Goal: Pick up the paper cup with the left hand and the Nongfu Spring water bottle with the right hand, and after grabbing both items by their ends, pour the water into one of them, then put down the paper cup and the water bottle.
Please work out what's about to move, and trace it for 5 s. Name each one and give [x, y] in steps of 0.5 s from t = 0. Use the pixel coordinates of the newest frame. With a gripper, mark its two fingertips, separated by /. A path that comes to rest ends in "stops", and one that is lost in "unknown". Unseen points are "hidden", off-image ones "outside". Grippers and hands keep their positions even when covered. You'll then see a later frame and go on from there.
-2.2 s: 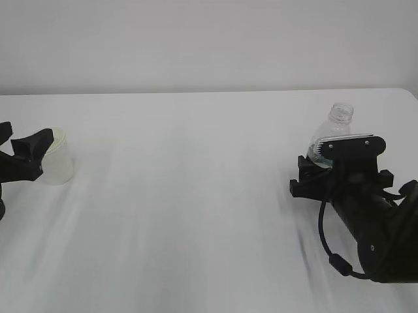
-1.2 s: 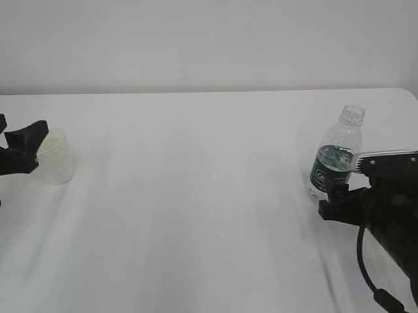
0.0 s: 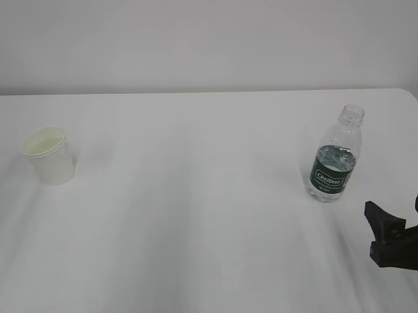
robot's right gripper: [370, 209]/[414, 202] [365, 216]/[408, 208] [365, 216]/[408, 207] [374, 197]/outside [371, 177]/[416, 169] [382, 140]/outside outside outside outside outside outside

